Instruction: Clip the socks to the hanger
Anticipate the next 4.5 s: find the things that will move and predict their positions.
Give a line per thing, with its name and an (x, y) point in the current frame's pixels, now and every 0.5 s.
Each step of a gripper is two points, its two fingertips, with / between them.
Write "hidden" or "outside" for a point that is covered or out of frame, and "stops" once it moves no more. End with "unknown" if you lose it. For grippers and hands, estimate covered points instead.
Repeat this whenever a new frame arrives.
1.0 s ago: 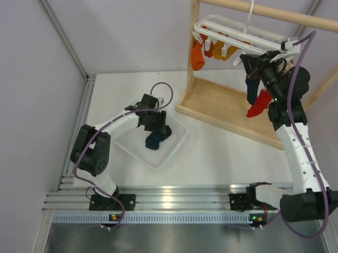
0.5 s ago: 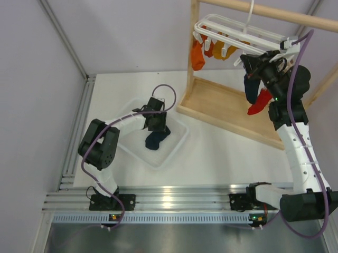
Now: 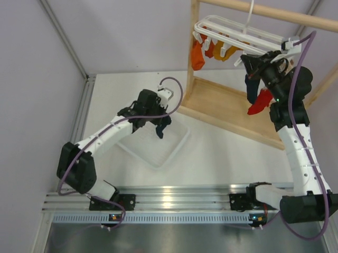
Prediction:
navy blue sock: (163, 125) (187, 99) (213, 83) (229, 77) (231, 76) (235, 76) (233, 79) (240, 75) (242, 73) (240, 75)
robot's left gripper: (164, 119)/(164, 119) (189, 93)/(190, 94) (217, 80)/(217, 80) (231, 71)/(231, 71) (233, 68)/(233, 69) (237, 69)/(237, 70) (236, 66)/(237, 70) (230, 65)/(235, 76) (197, 72)/(211, 89) (137, 96)/(154, 97)
robot's right gripper: (244, 55)/(245, 55) (243, 54)/(243, 54) (241, 54)/(242, 54) (241, 54)/(241, 54) (241, 55)/(241, 55) (239, 55)/(242, 54) (234, 63)/(244, 60) (240, 60)/(255, 56) (243, 68)/(263, 60) (232, 106)/(250, 101)

